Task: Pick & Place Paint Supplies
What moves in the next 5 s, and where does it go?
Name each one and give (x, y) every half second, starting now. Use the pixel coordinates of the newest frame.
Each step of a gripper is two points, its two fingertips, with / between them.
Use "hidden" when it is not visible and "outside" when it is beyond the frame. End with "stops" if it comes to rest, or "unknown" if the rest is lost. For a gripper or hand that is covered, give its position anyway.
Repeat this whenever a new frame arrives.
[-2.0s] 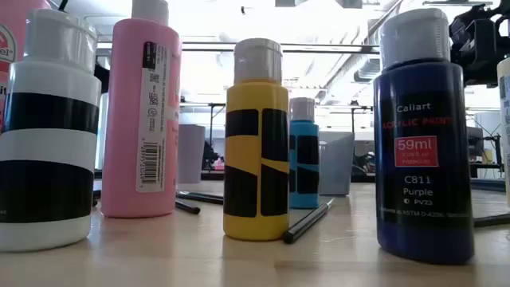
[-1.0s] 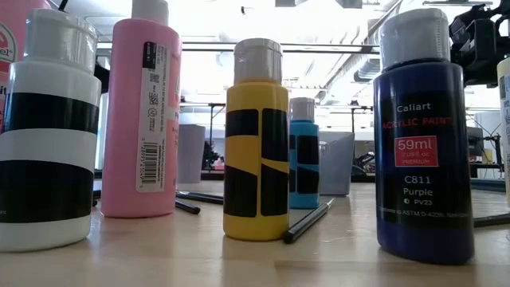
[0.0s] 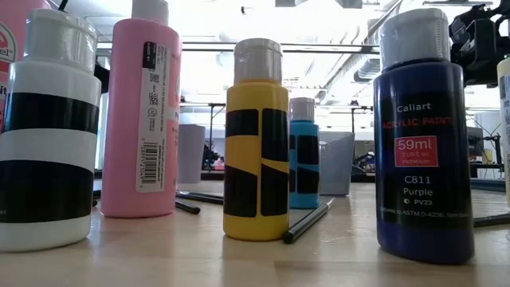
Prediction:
robot's right gripper: (392, 75)/(392, 75) (392, 75)/(392, 75) (392, 75)/(392, 75) (392, 75)/(392, 75) (392, 75)/(392, 75) (392, 74)/(392, 74) (392, 73)/(392, 73) (392, 73)/(392, 73) (393, 72)/(393, 72) (394, 70)/(394, 70) (400, 38)/(400, 38)

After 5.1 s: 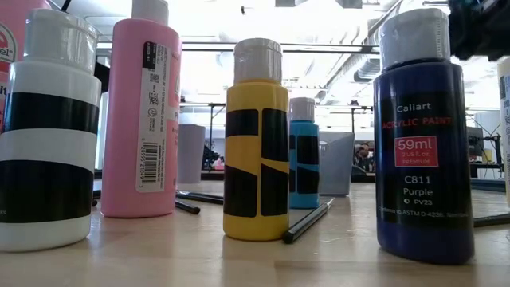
robot's right gripper: (399, 33)/(399, 33) (388, 20)/(388, 20) outside outside outside outside (503, 9)/(503, 9) outside outside outside/(508, 36) outside

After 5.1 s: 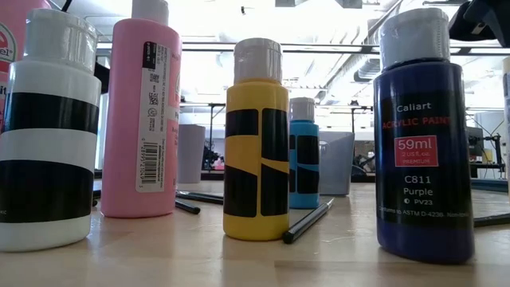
robot's right gripper: outside outside/(506, 54) outside/(499, 46) outside/(494, 24) outside/(486, 22) outside/(443, 3) outside outside outside outside outside

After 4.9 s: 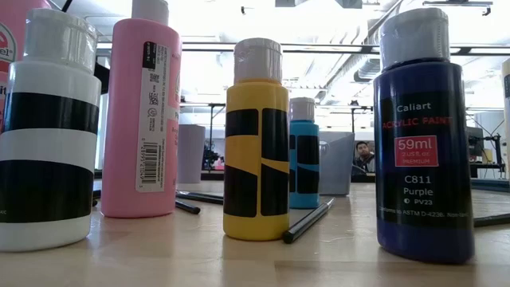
pale yellow paint bottle: (508, 123) (508, 123) (508, 123) (508, 123) (508, 123) (508, 123) (508, 123) (507, 122) (505, 116) (501, 90) (498, 65)
robot's right gripper: outside outside outside/(506, 18) outside/(506, 19) outside outside outside outside outside outside outside

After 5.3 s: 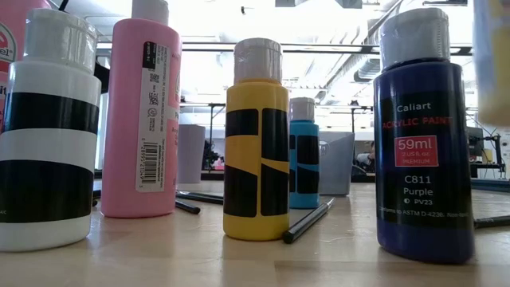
pale yellow paint bottle: (496, 49) (425, 55) (353, 60) (309, 73) (306, 95) (303, 117) (307, 128) stops
robot's right gripper: outside outside outside/(339, 3) (311, 51)/(313, 58) (305, 80)/(307, 85) (307, 92)/(309, 95) (309, 99)/(312, 102) (304, 96)/(308, 101) (326, 48)/(328, 59) outside outside

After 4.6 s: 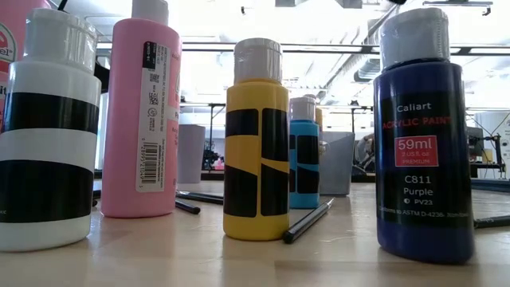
robot's left gripper: (135, 87)/(135, 87) (135, 86)/(135, 86) (135, 87)/(135, 87) (132, 90)/(132, 90) (132, 91)/(132, 91) (132, 91)/(132, 91) (132, 91)/(132, 91) (132, 91)/(132, 91) (132, 88)/(132, 88) (133, 87)/(133, 87) (136, 74)/(136, 74)
robot's right gripper: outside outside (363, 10)/(363, 10) (349, 6)/(349, 6) (369, 41)/(369, 41) (370, 43)/(370, 43) (366, 46)/(366, 46) (362, 49)/(362, 49) (354, 54)/(354, 55) (354, 55)/(354, 55) (351, 59)/(351, 59)

